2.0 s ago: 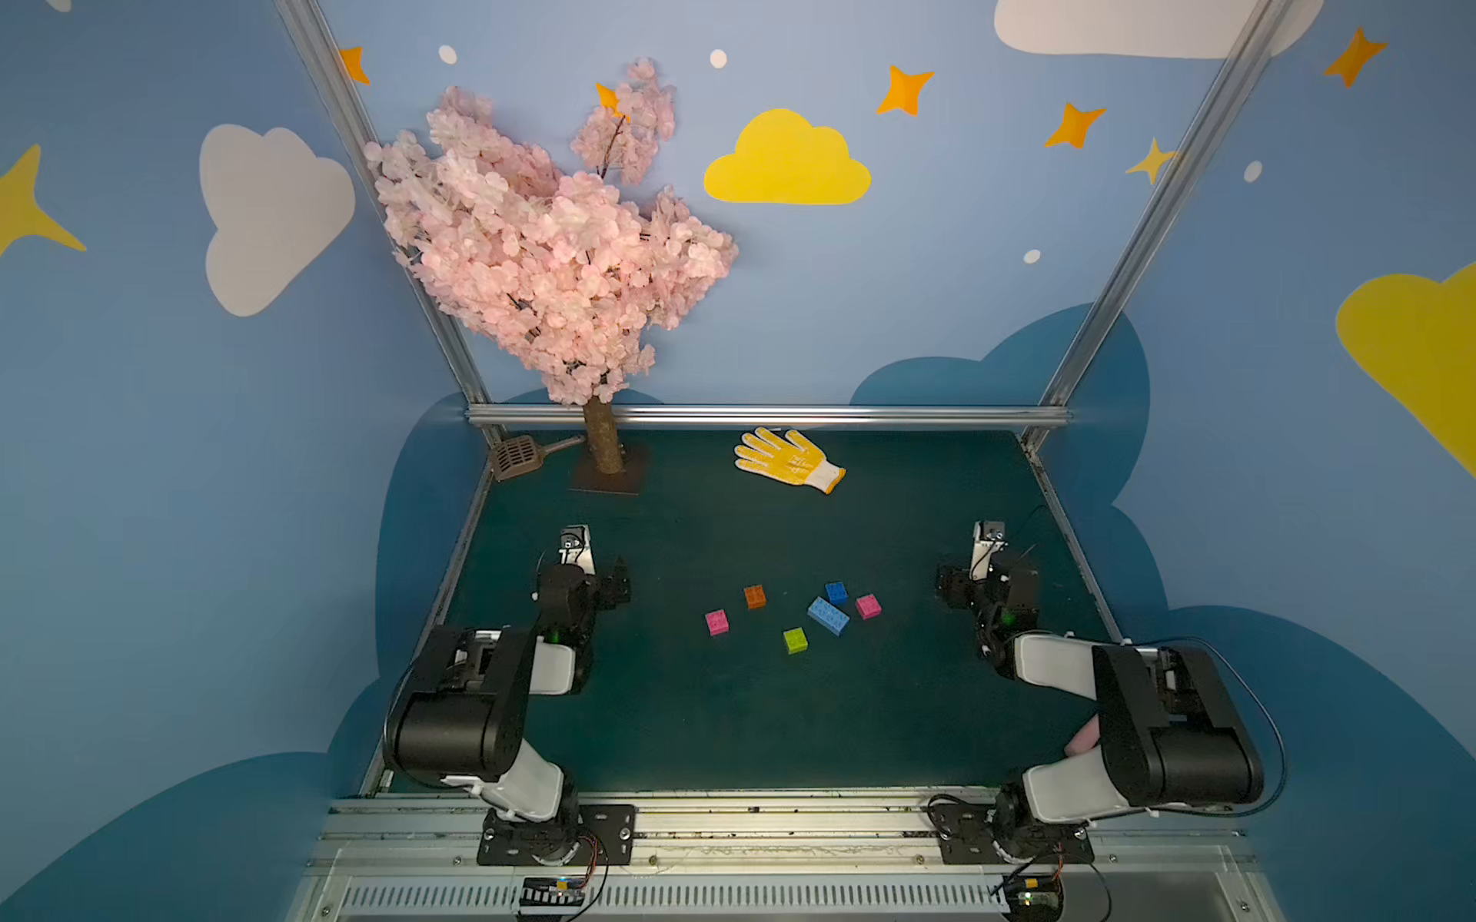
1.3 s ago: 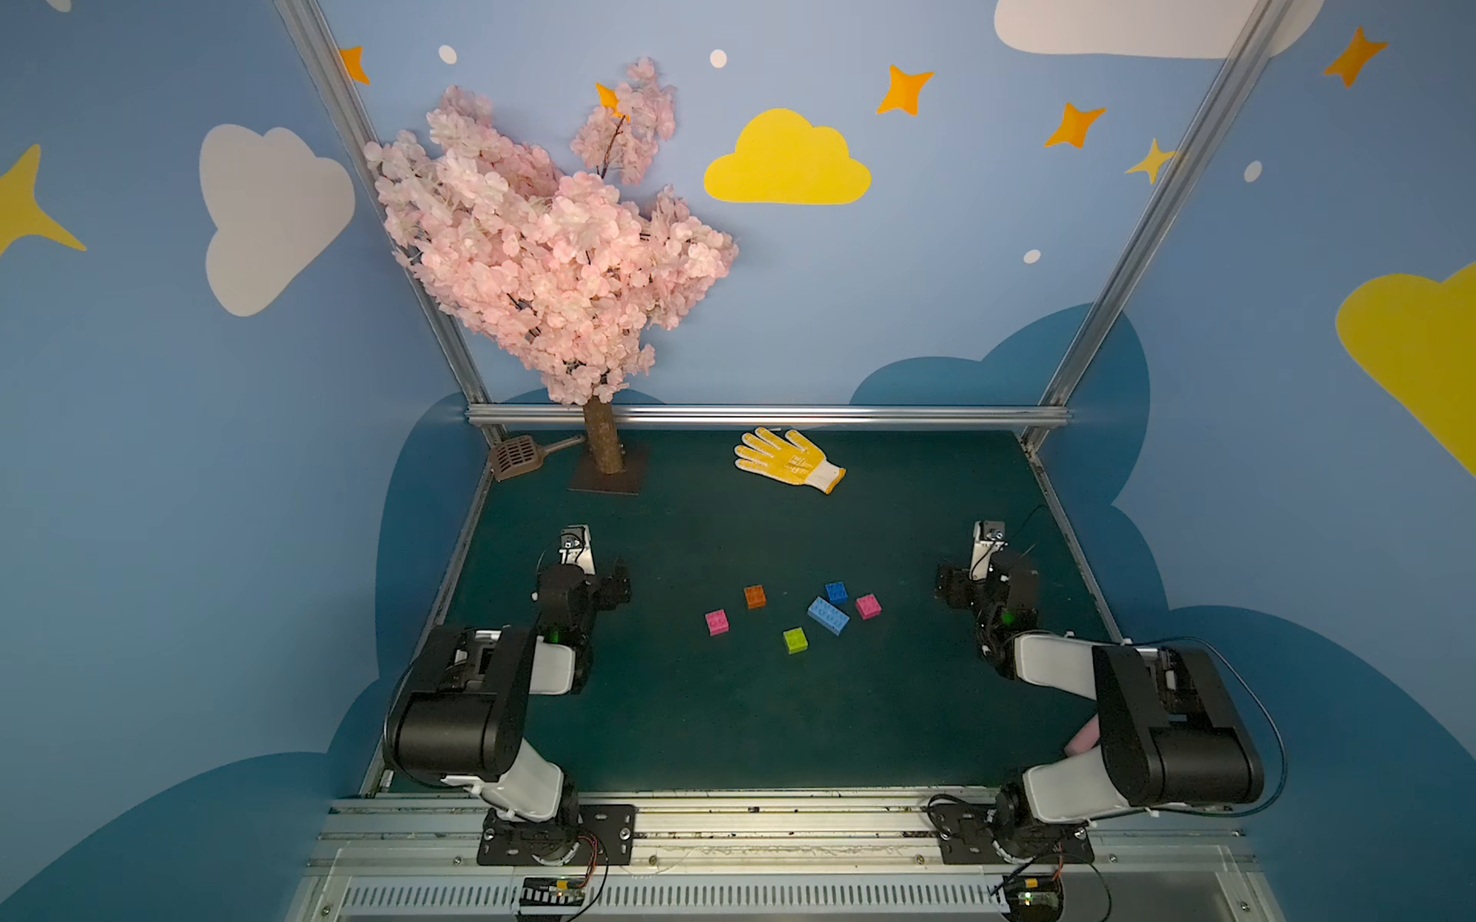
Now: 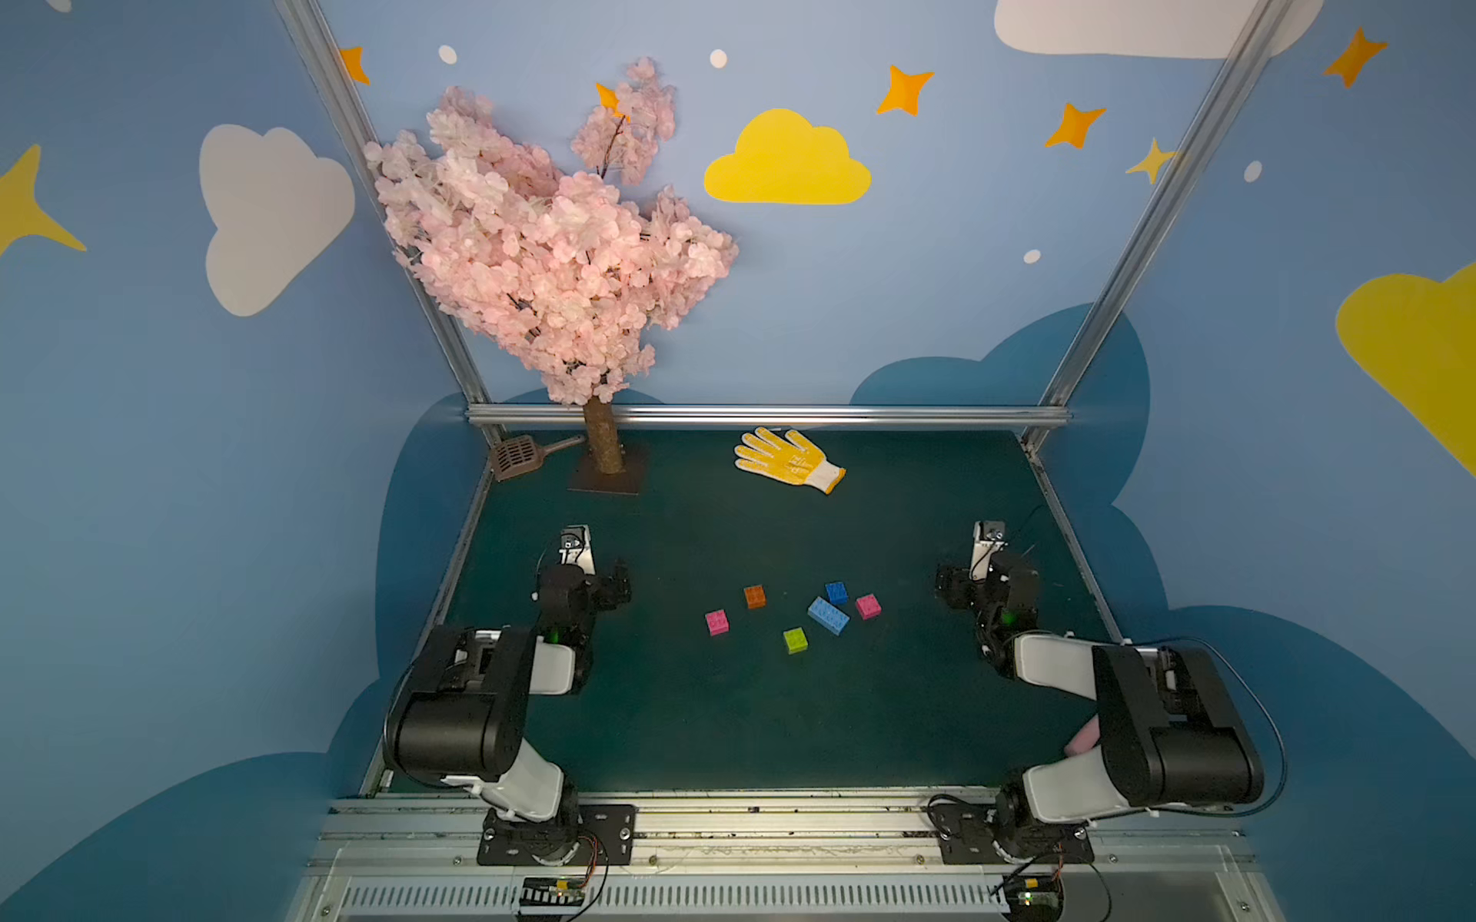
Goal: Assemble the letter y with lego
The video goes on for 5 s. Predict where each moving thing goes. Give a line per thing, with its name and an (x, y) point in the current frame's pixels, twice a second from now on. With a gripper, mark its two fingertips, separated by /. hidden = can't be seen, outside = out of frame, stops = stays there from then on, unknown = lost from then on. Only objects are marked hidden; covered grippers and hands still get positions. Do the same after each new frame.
left gripper: (627, 597)/(625, 572) (627, 597)/(625, 572) (627, 597)/(625, 572) (627, 597)/(625, 572) (627, 597)/(625, 572) (627, 597)/(625, 572) (631, 584)/(630, 555) (642, 552)/(641, 514) (643, 556)/(640, 514) (652, 559)/(641, 521) (658, 549)/(642, 516)
right gripper: (943, 599)/(941, 574) (943, 599)/(941, 574) (943, 599)/(941, 574) (943, 599)/(941, 574) (943, 599)/(941, 574) (943, 599)/(941, 574) (938, 588)/(935, 560) (924, 558)/(919, 526) (867, 546)/(861, 516) (823, 557)/(839, 542) (818, 576)/(853, 569)

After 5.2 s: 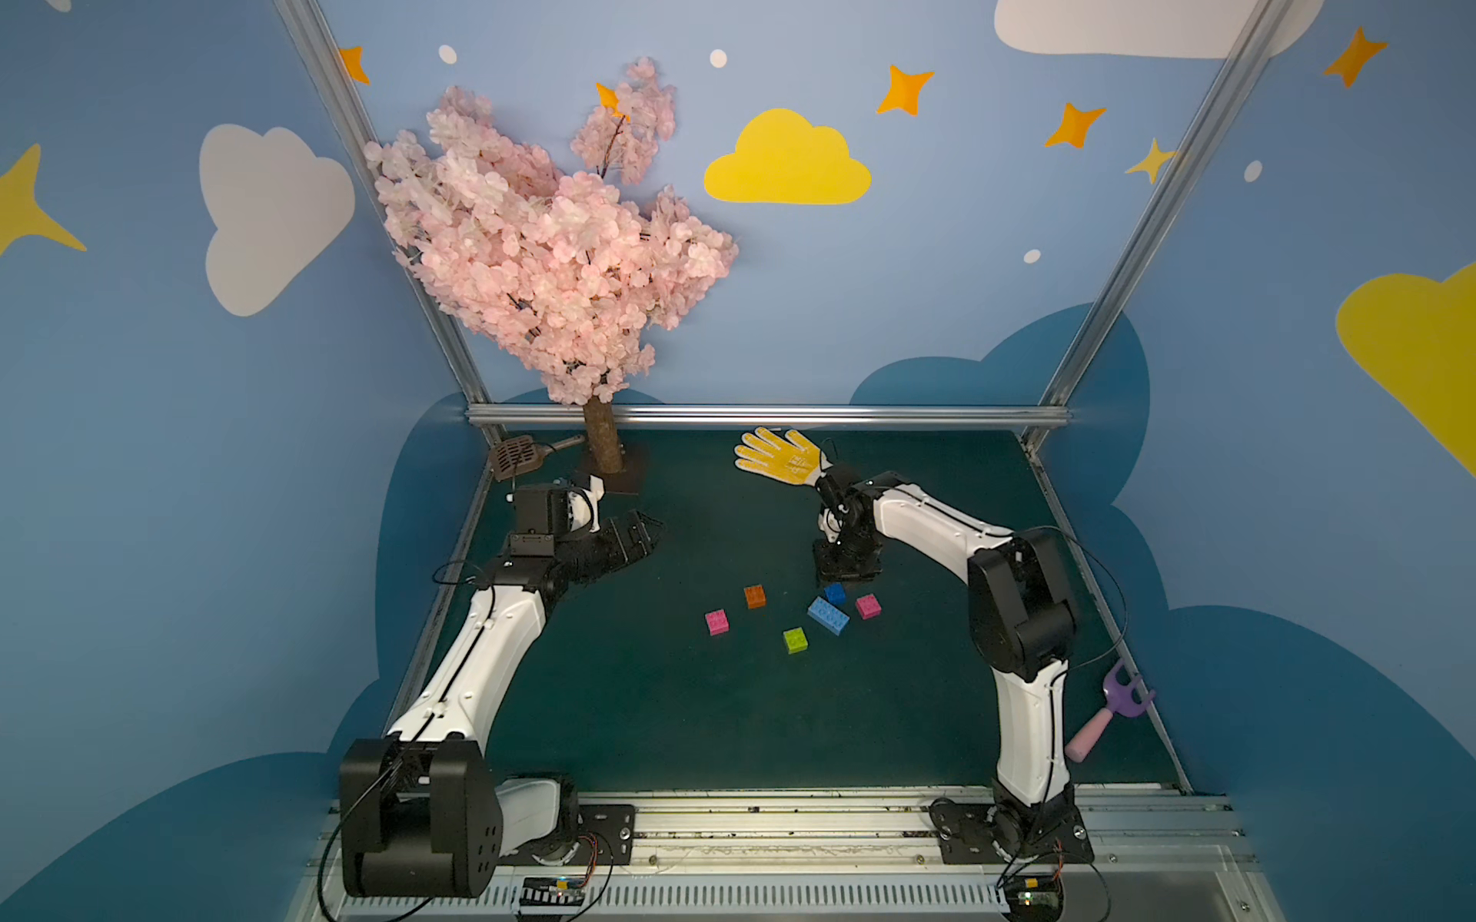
right gripper: (819, 583)/(856, 576) (817, 588)/(853, 580) (818, 593)/(850, 584) (821, 593)/(844, 585) (809, 586)/(832, 574) (806, 593)/(828, 580) (805, 599)/(826, 586) stops

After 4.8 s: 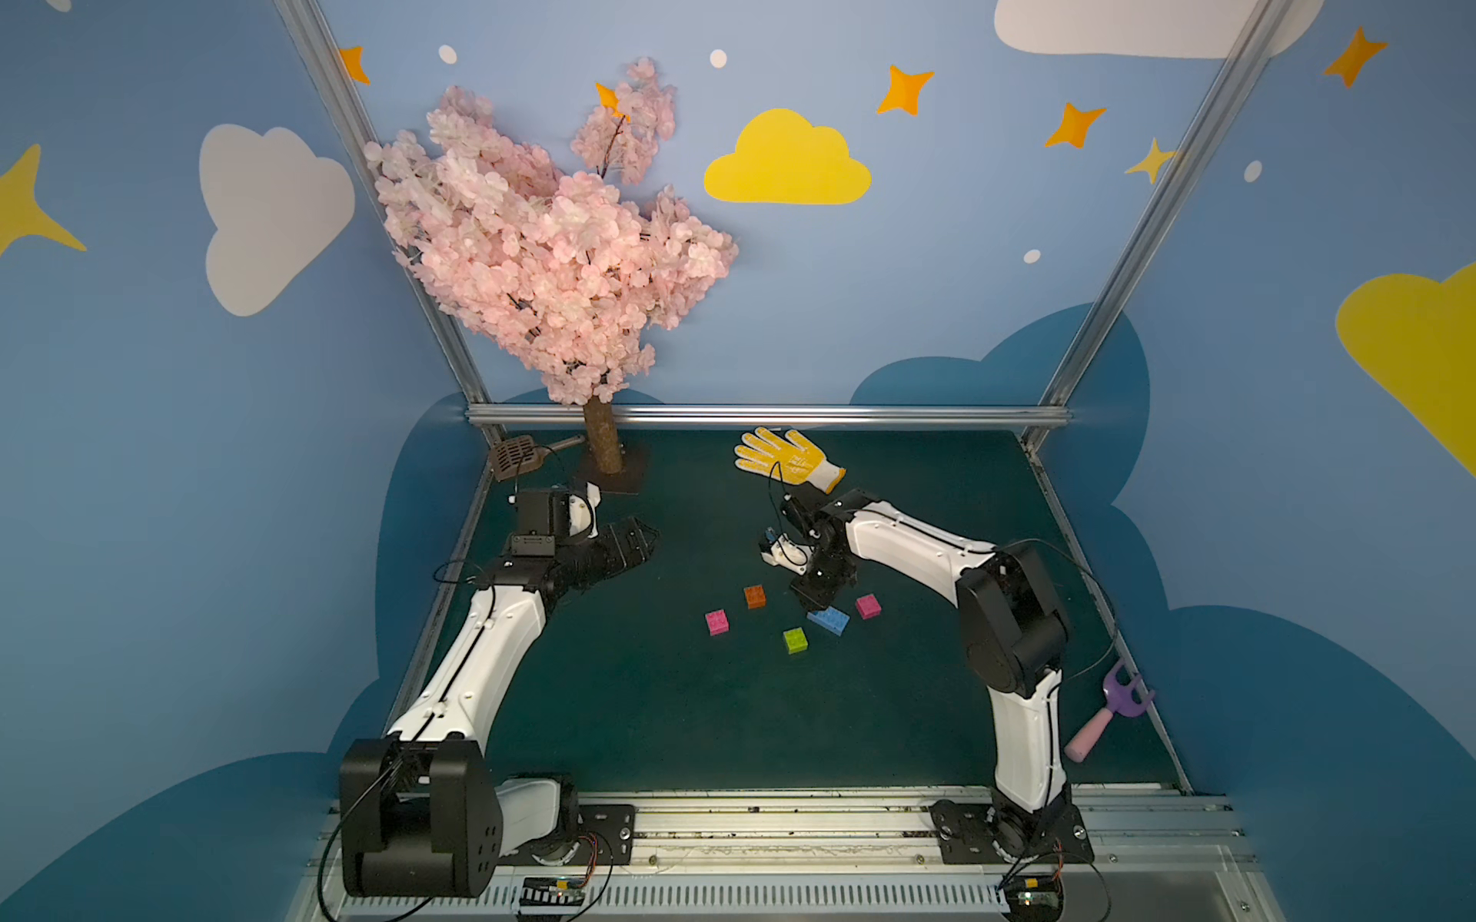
left gripper: (655, 553)/(637, 521) (655, 553)/(637, 521) (653, 553)/(637, 521) (653, 553)/(637, 521) (653, 553)/(637, 521) (653, 553)/(637, 521) (653, 555)/(637, 521) (673, 565)/(664, 530) (691, 578)/(691, 543) (706, 592)/(713, 555) (705, 591)/(712, 554)
right gripper: (805, 609)/(826, 595) (807, 611)/(826, 595) (807, 611)/(826, 597) (807, 609)/(826, 595) (807, 597)/(826, 583) (805, 597)/(826, 581) (801, 599)/(829, 577) (843, 587)/(847, 558) (861, 591)/(867, 567) (856, 608)/(886, 597) (856, 611)/(885, 600)

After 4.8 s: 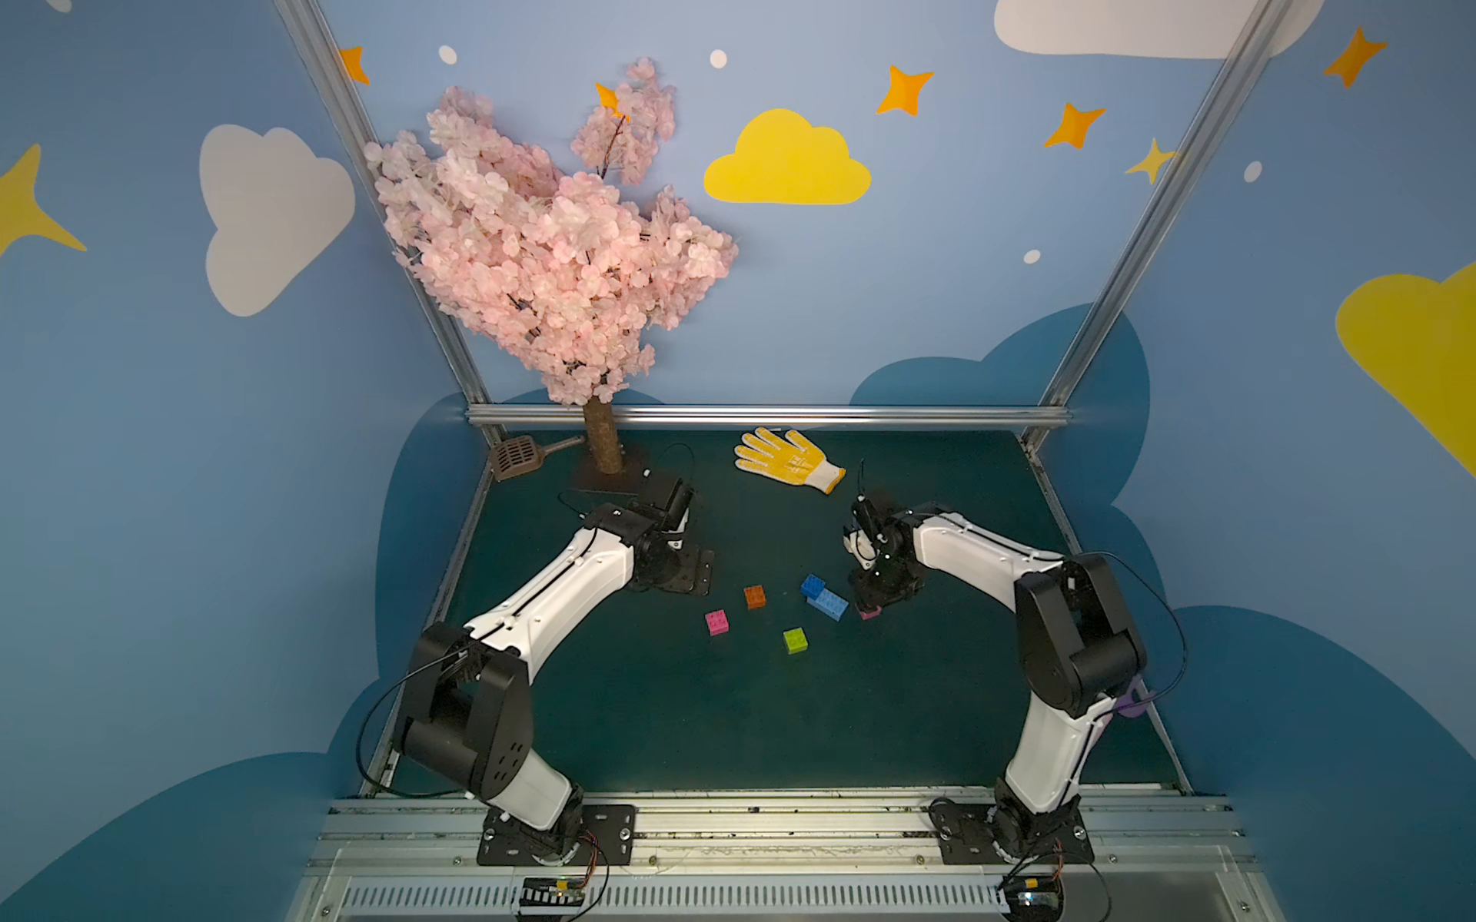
right gripper: (856, 611)/(886, 599) (857, 611)/(883, 601) (858, 611)/(881, 602) (860, 611)/(883, 602) (851, 609)/(872, 597) (841, 610)/(862, 597) stops

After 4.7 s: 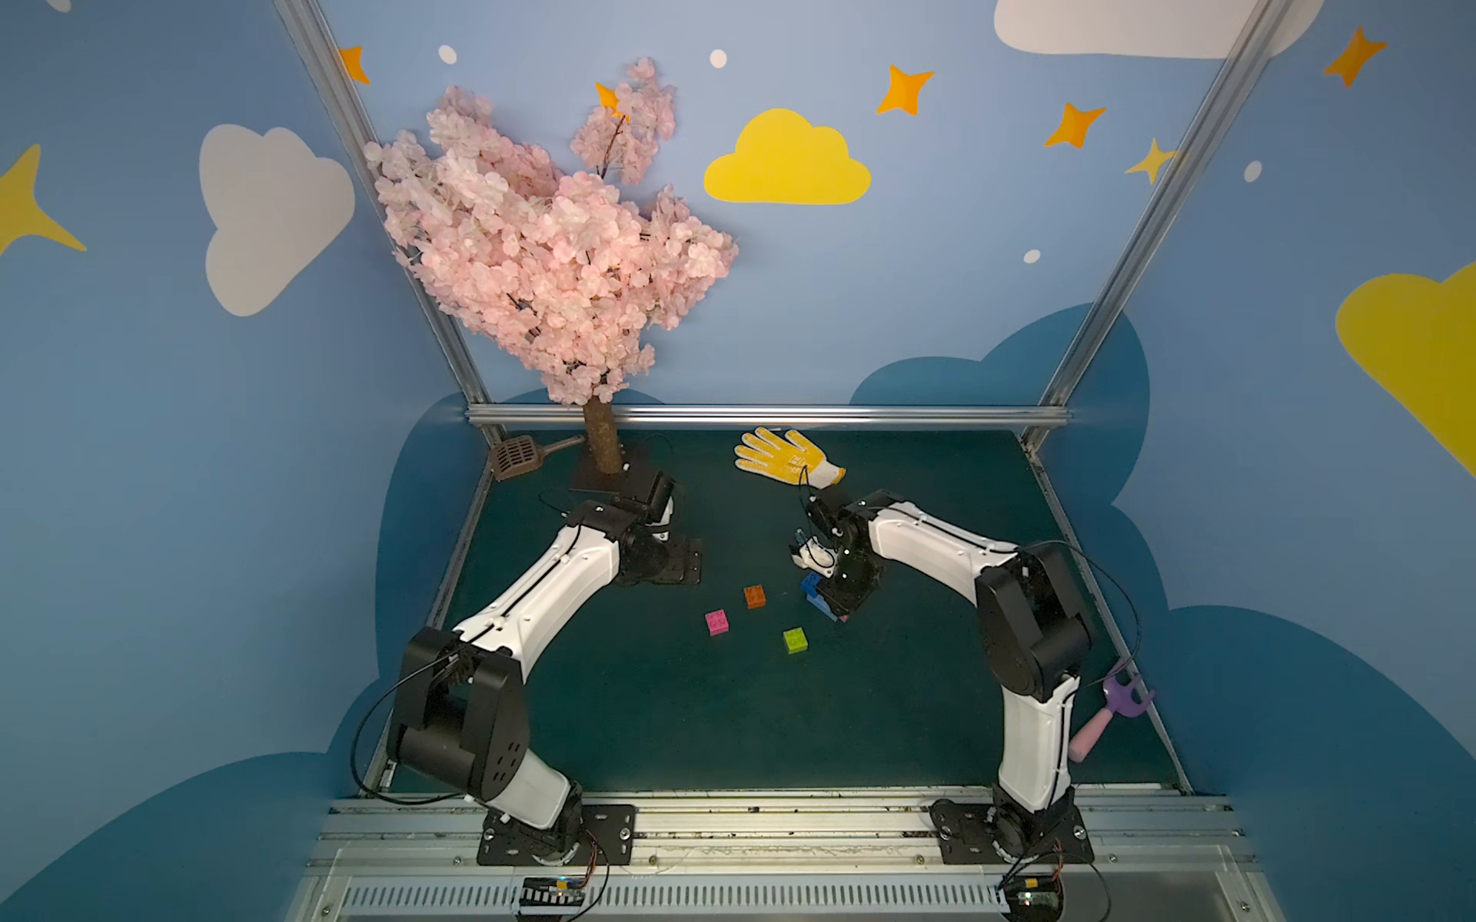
long light blue lego brick: (826, 604) (826, 604) (826, 604) (826, 604) (826, 604) (827, 602) (829, 602) (837, 600) (869, 594) (888, 591) (886, 592)
small pink lego brick: (842, 609) (842, 609) (842, 609) (842, 609) (842, 609) (845, 607) (847, 608) (855, 607) (884, 601) (902, 598) (900, 599)
left gripper: (697, 583)/(699, 544) (697, 583)/(699, 544) (697, 583)/(699, 544) (697, 583)/(699, 544) (697, 583)/(699, 544) (698, 584)/(700, 545) (702, 586)/(705, 548) (718, 594)/(716, 559) (778, 623)/(754, 600) (815, 639)/(774, 629) (816, 642)/(769, 635)
right gripper: (835, 615)/(853, 602) (834, 615)/(853, 602) (833, 615)/(853, 602) (827, 611)/(853, 595) (821, 607)/(848, 589) (819, 604)/(844, 587) (820, 605)/(843, 590) (827, 605)/(848, 591) (859, 599)/(880, 585) (879, 595)/(899, 581) (877, 597)/(898, 583)

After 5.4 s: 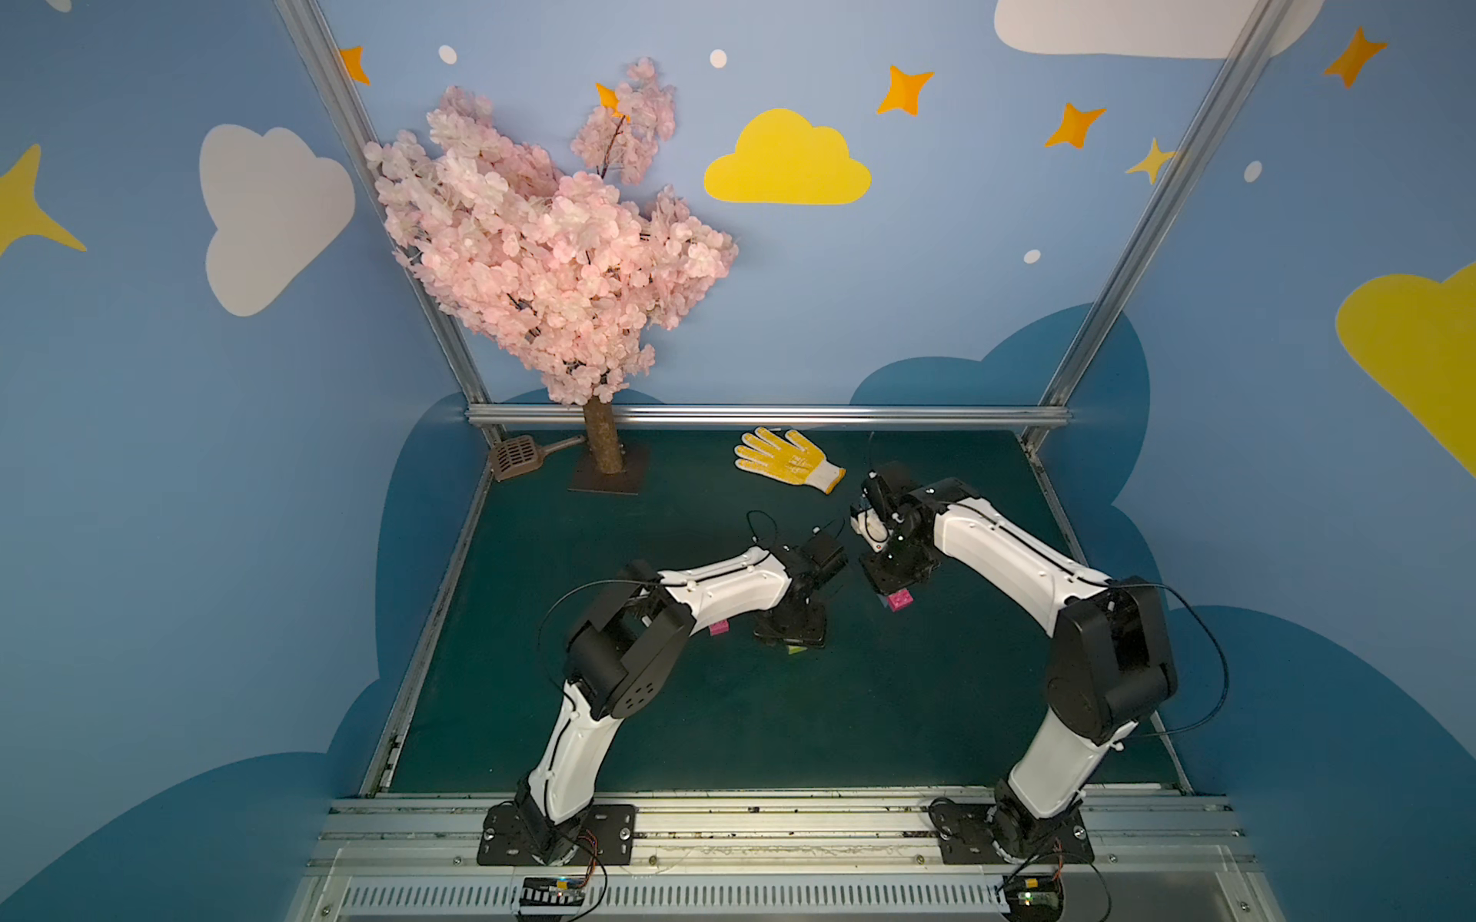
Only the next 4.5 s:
small dark blue lego brick: hidden hidden hidden hidden (826, 597) (793, 621) (786, 630) stops
long light blue lego brick: (883, 592) (879, 595) (876, 597) (862, 600) (842, 610) (813, 631) (805, 639) stops
small pink lego brick: (897, 597) (895, 599) (893, 602) (880, 604) (861, 613) (835, 629) (828, 634) stops
left gripper: (814, 643)/(766, 636) (807, 641)/(782, 641) (814, 648)/(786, 645) (777, 610)/(749, 611) (737, 584)/(710, 587) (694, 574)/(670, 578) stops
right gripper: (874, 597)/(895, 583) (870, 599)/(890, 585) (867, 602)/(888, 588) (854, 606)/(873, 591) (836, 617)/(851, 600) (811, 640)/(816, 620) (805, 646)/(807, 627) stops

